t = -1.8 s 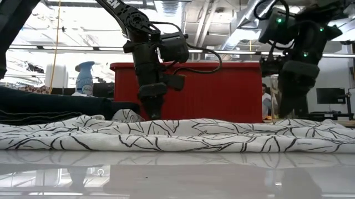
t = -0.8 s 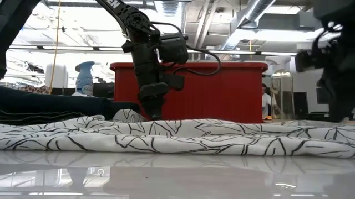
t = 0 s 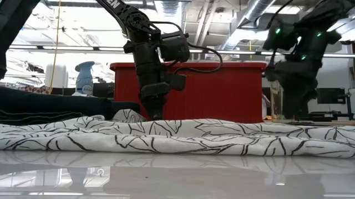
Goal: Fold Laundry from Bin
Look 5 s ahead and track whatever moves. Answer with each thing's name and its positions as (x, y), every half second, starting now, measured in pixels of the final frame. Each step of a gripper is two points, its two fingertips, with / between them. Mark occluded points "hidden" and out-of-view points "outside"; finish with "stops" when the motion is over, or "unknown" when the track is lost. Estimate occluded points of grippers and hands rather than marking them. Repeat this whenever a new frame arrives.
robot's left gripper: (161, 130)/(161, 130) (159, 130)/(159, 131) (156, 128)/(156, 128) (169, 122)/(169, 122) (169, 122)/(169, 122) (177, 118)/(177, 119) (179, 116)/(180, 116) (180, 109)/(182, 109) (147, 121)/(148, 119) (147, 126)/(147, 125) (145, 125)/(145, 125)
robot's right gripper: (285, 115)/(288, 117) (294, 135)/(300, 136) (294, 120)/(296, 120) (271, 108)/(281, 110) (262, 126)/(271, 126) (274, 132)/(275, 131) (294, 127)/(295, 127) (293, 126)/(294, 126) (294, 127)/(294, 126) (296, 130)/(296, 129) (296, 129)/(296, 129)

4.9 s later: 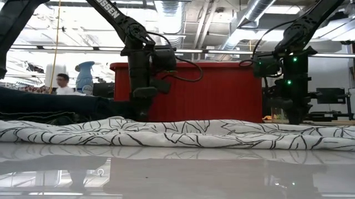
white leaf-patterned cloth: (181, 133) (185, 132) (188, 132) (191, 131) (191, 131) (191, 131) (191, 131) (191, 131) (191, 131) (198, 128) (204, 124)
robot's left gripper: (146, 125)/(146, 125) (150, 114)/(150, 114) (161, 109)/(161, 109) (157, 109)/(160, 108) (157, 116)/(159, 119) (156, 125)/(158, 126) (164, 103)/(165, 104) (154, 116)/(155, 115) (151, 127)/(153, 127) (156, 115)/(156, 115) (149, 107)/(149, 107)
robot's right gripper: (295, 130)/(296, 130) (293, 118)/(293, 118) (306, 106)/(307, 106) (306, 107)/(307, 107) (306, 107)/(307, 107) (305, 107)/(305, 107) (304, 107)/(305, 107) (304, 107)/(305, 107) (302, 107)/(303, 107) (300, 100)/(301, 100) (304, 86)/(305, 86)

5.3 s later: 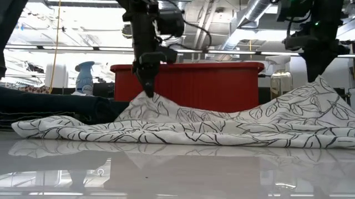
white leaf-patterned cloth: (206, 122) (207, 118) (207, 117) (205, 115) (197, 116) (192, 122) (193, 129) (190, 130) stops
robot's left gripper: (151, 97)/(151, 97) (148, 83)/(148, 83) (145, 78)/(145, 78) (137, 69)/(137, 69) (130, 62)/(130, 62) (133, 59)/(133, 59) (117, 66)/(112, 61) (165, 78)/(164, 70) (155, 96)/(153, 88) (145, 109)/(143, 103) (143, 107)/(142, 104)
robot's right gripper: (313, 82)/(313, 82) (321, 77)/(322, 77) (344, 69)/(344, 70) outside outside outside outside outside (339, 75)/(330, 79) (310, 99)/(302, 100) (303, 126)/(298, 123)

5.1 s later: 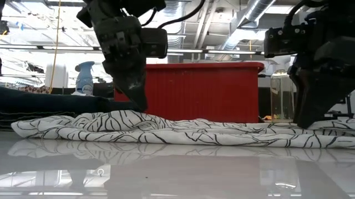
robot's left gripper: (145, 107)/(145, 107) (149, 104)/(147, 100) (142, 116)/(142, 109) (116, 116)/(113, 112) (101, 114)/(99, 112) (145, 29)/(145, 23) outside outside outside outside (129, 4)/outside
robot's right gripper: (303, 126)/(299, 123) (307, 125)/(302, 123) (315, 126)/(309, 123) (312, 123)/(307, 121) (287, 115)/(282, 114) (241, 94)/(237, 98) (178, 11)/(175, 21) outside (215, 12)/(214, 24) outside outside

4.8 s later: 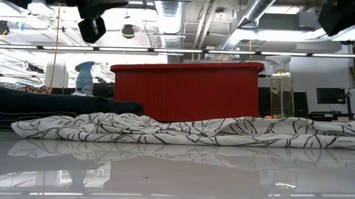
white leaf-patterned cloth: (190, 131) (190, 131) (190, 131) (190, 131) (190, 131) (190, 131) (193, 132) (196, 132) stops
robot's left gripper: outside (130, 7)/outside (130, 8)/outside (137, 13)/outside (153, 34)/(153, 13) (155, 66)/(157, 49) (154, 72)/(156, 56) (144, 135)/(147, 124) (133, 150)/(136, 141) (131, 152)/(133, 144) (126, 155)/(128, 147)

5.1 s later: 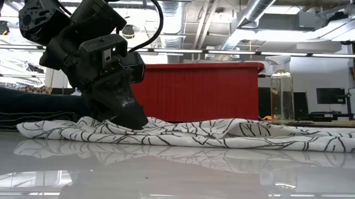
white leaf-patterned cloth: (195, 134) (195, 134) (192, 135) (190, 135) (187, 135) (179, 134) (178, 134) (177, 134) (172, 135) stops
robot's left gripper: (126, 156)/(128, 148) (124, 156)/(125, 149) (118, 159)/(117, 151) (112, 161)/(110, 153) (109, 160)/(107, 151) (111, 138)/(111, 124) (122, 100)/(126, 89) (77, 129)/(79, 123) (31, 122)/(31, 108) outside (44, 73)/(31, 61)

